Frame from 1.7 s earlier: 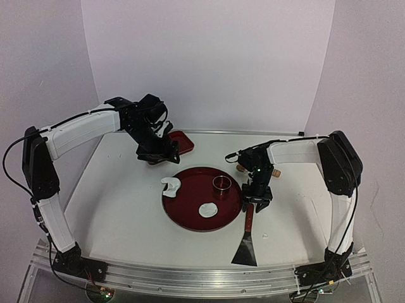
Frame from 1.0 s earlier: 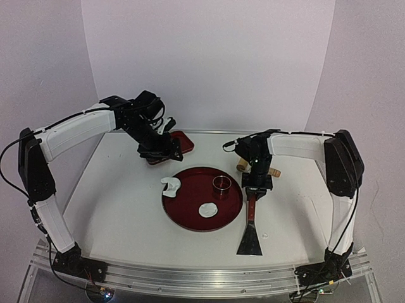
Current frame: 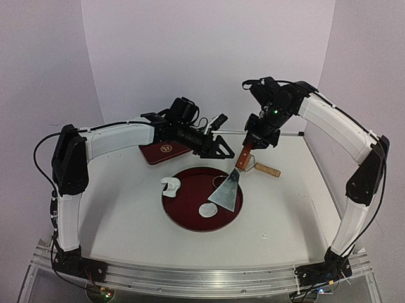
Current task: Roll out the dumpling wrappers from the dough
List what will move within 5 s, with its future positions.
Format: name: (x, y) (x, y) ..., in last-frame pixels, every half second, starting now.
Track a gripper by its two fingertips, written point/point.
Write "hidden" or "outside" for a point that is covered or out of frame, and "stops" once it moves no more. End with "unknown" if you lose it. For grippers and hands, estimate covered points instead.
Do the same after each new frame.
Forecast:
metal spatula with wooden handle: (230, 182) (222, 177) (218, 172) (202, 158) (204, 153) (212, 160) (228, 176) (243, 190) (251, 193) (246, 194) (240, 196)
left gripper: (228, 158)/(234, 156) (230, 158)/(235, 155) (230, 158)/(235, 154) (219, 146)/(223, 141) (225, 141)/(230, 135) (213, 145)/(221, 138) (191, 155)/(203, 147) (169, 167)/(184, 159) (149, 183)/(166, 178) (149, 186)/(165, 182) (151, 193)/(165, 188)
right gripper: (244, 145)/(252, 148) (240, 138)/(248, 143) (234, 132)/(247, 141) (239, 116)/(247, 129) (237, 114)/(244, 126) (243, 126)/(248, 133) (254, 143)/(259, 149) (264, 160)/(268, 165) (269, 169)/(273, 174) (266, 172)/(270, 177) (261, 175)/(265, 180)

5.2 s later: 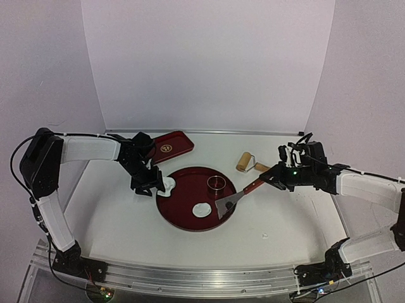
metal spatula with wooden handle: (237, 198) (228, 199) (222, 199) (209, 200) (203, 201) (201, 201) (201, 194) (194, 172) (190, 145) (187, 132) (186, 137)
round white dough wrapper: (202, 210) (198, 210) (195, 209) (188, 209) (184, 209) (182, 210) (183, 204) (176, 181) (170, 157) (163, 147) (157, 156)
left gripper: (151, 196)/(165, 191) (154, 200)/(166, 196) (155, 201)/(166, 197) (155, 202)/(165, 198) (156, 203)/(166, 198) (155, 202)/(167, 197) (152, 195)/(166, 190) (141, 188)/(157, 183) (130, 184)/(147, 179) (124, 180)/(141, 175) (125, 176)/(143, 172)
right gripper: (259, 177)/(263, 182) (253, 180)/(257, 185) (246, 181)/(250, 186) (233, 181)/(237, 186) (227, 181)/(230, 186) (224, 182)/(228, 187) (226, 176)/(229, 181) (221, 155)/(224, 160) (214, 131)/(218, 136) (209, 120)/(212, 125) (206, 124)/(209, 129)

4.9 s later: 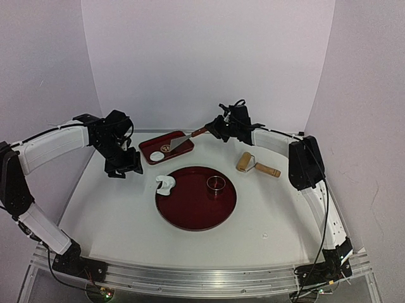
metal spatula with wooden handle: (185, 139) (188, 131) (235, 136) (251, 182) (255, 195) (258, 198) (261, 204) stops
left gripper: (125, 177)/(142, 174) (125, 171)/(146, 166) (127, 157)/(149, 150) (131, 151)/(151, 145) (133, 150)/(153, 144) (134, 152)/(155, 146) (134, 151)/(155, 146) (132, 150)/(154, 147) (131, 129)/(146, 127) (131, 113)/(141, 111) (131, 114)/(141, 112)
right gripper: (204, 126)/(208, 131) (210, 116)/(213, 121) (263, 121)/(266, 126) (277, 164)/(281, 170) (282, 177)/(285, 183) (285, 186)/(289, 192) (289, 191)/(299, 199) (295, 169)/(313, 183) (296, 129)/(312, 145) (295, 99)/(311, 117) (294, 100)/(310, 117)

